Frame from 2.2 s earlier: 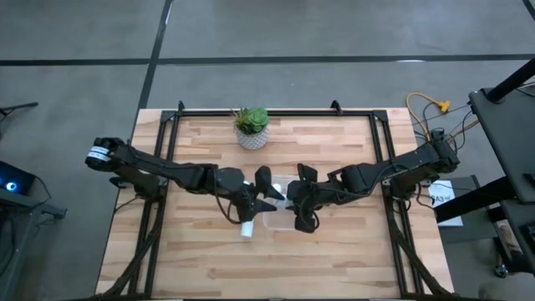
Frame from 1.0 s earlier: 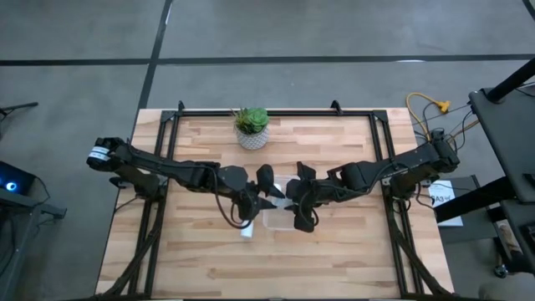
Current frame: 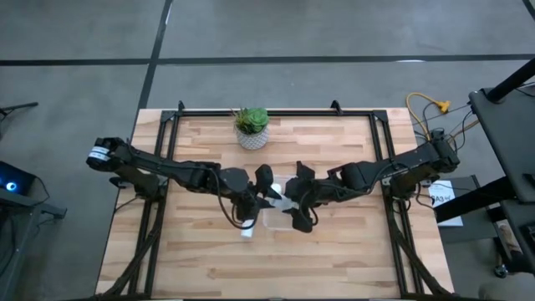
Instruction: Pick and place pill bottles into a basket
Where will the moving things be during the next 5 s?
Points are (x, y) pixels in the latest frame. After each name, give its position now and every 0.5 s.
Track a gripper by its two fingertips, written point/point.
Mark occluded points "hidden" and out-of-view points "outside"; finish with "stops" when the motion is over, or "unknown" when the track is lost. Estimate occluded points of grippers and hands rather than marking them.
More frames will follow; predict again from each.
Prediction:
white pill bottle: (281, 202) (280, 197) (278, 191) (278, 191) (278, 190) (279, 191) (281, 196) (279, 196) hidden hidden hidden
robot's left gripper: (281, 198)/(276, 204) (279, 187)/(275, 194) (277, 184)/(273, 193) (275, 187)/(272, 196) (272, 181)/(270, 190) (277, 177)/(275, 186) (280, 188)/(279, 196) (279, 187)/(278, 195) (276, 193)/(276, 201) (277, 196)/(276, 203) (277, 198)/(276, 206)
robot's right gripper: (283, 211)/(285, 196) (298, 181)/(303, 165) (330, 144)/(335, 134) (326, 154)/(326, 154) (331, 164)/(331, 164) (332, 166)/(332, 166) stops

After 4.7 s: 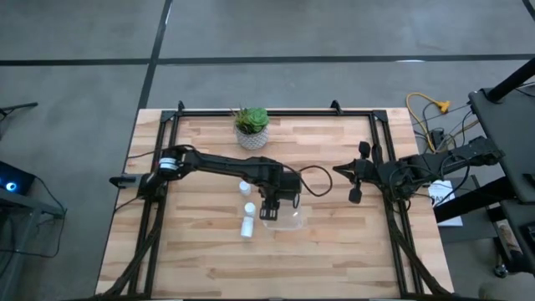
robot's left gripper: (276, 197)/(275, 204) (278, 199)/(276, 207) (279, 201)/(276, 208) (280, 200)/(276, 207) (278, 200)/(275, 207) (281, 198)/(274, 210) (285, 195)/(279, 209) (276, 179)/(272, 195) (253, 180)/(253, 195) (244, 208)/(247, 222) (242, 222)/(250, 232)
robot's right gripper: (333, 169)/(333, 169) (333, 169)/(333, 169) (333, 169)/(333, 169) (334, 169)/(334, 169) (334, 169)/(334, 169) (334, 169)/(334, 169) (334, 170)/(334, 169) (332, 170)/(332, 170) (332, 170)/(332, 170) (330, 176)/(330, 176) (328, 182)/(328, 182)

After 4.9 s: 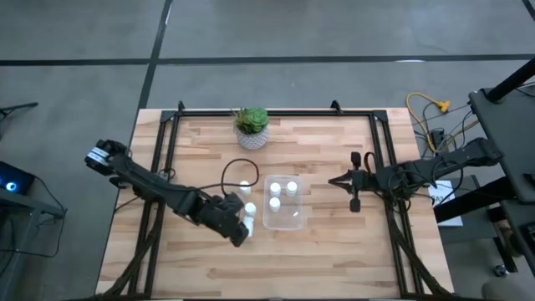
white pill bottle: (247, 227) hidden hidden hidden hidden hidden hidden hidden hidden hidden (291, 181)
robot's left gripper: (241, 221)/(249, 232) (241, 218)/(251, 229) (245, 222)/(256, 231) (242, 222)/(254, 229) (242, 225)/(253, 233) (244, 227)/(255, 235) (247, 230)/(253, 235) (265, 234)/(270, 240) (266, 221)/(270, 229) (272, 189)/(272, 197) (281, 175)/(281, 184)
robot's right gripper: (328, 182)/(328, 182) (328, 182)/(328, 182) (328, 182)/(328, 182) (328, 182)/(328, 182) (329, 182)/(329, 182) (329, 183)/(329, 183) (329, 183)/(329, 183) (329, 183)/(329, 183) (328, 191)/(328, 191) (328, 195)/(328, 195) (325, 187)/(325, 187)

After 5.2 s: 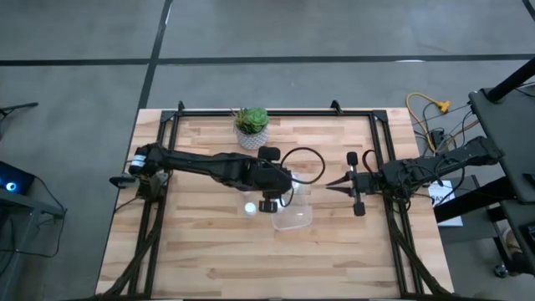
white pill bottle: (291, 181) (292, 181) (292, 182) (293, 182) (295, 183) (298, 185) (298, 185) (298, 185) stops
robot's left gripper: (283, 175)/(283, 184) (284, 176)/(283, 185) (284, 176)/(283, 185) (285, 176)/(284, 186) (287, 178)/(286, 188) (290, 179)/(290, 189) (292, 180)/(291, 190) (292, 180)/(292, 190) (288, 179)/(287, 193) (276, 167)/(277, 183) (267, 162)/(269, 178)
robot's right gripper: (326, 187)/(326, 186) (315, 188)/(315, 174) (304, 195)/(303, 176) (299, 194)/(298, 177) (298, 193)/(297, 178) (297, 193)/(297, 177) (297, 191)/(297, 180) (298, 190)/(297, 181) (299, 190)/(298, 181) (304, 192)/(304, 183) (305, 193)/(304, 185)

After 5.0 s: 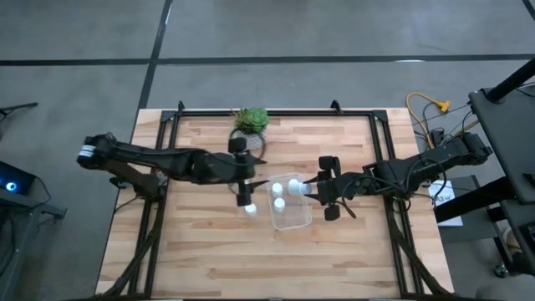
white pill bottle: (300, 189) (302, 192) (300, 190) (295, 191) (295, 189) (294, 188) (295, 189) (296, 189) (295, 193) (295, 197) (294, 200)
robot's left gripper: (267, 162)/(269, 178) (244, 165)/(246, 180) (239, 166)/(241, 181) (230, 169)/(232, 183) (218, 172)/(218, 186) (217, 180)/(215, 194) (211, 177)/(210, 191) (212, 179)/(211, 193) stops
robot's right gripper: (305, 193)/(304, 185) (307, 195)/(306, 187) (303, 195)/(302, 186) (298, 194)/(297, 186) (298, 190)/(297, 182) (297, 192)/(297, 183) (298, 192)/(297, 184) (300, 192)/(299, 184) (303, 195)/(302, 188) (297, 204)/(296, 196) (298, 205)/(297, 197)

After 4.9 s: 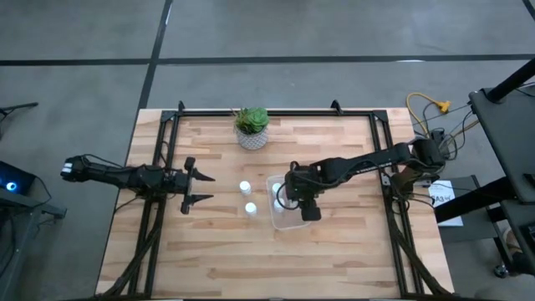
robot's right gripper: (298, 205)/(297, 197) (299, 202)/(298, 195) (300, 202)/(299, 195) (300, 203)/(299, 195) (299, 203)/(298, 195) (297, 204)/(296, 197) (297, 206)/(296, 195) (294, 208)/(293, 197) (285, 207)/(283, 196) (276, 205)/(272, 193) (282, 195)/(280, 182)

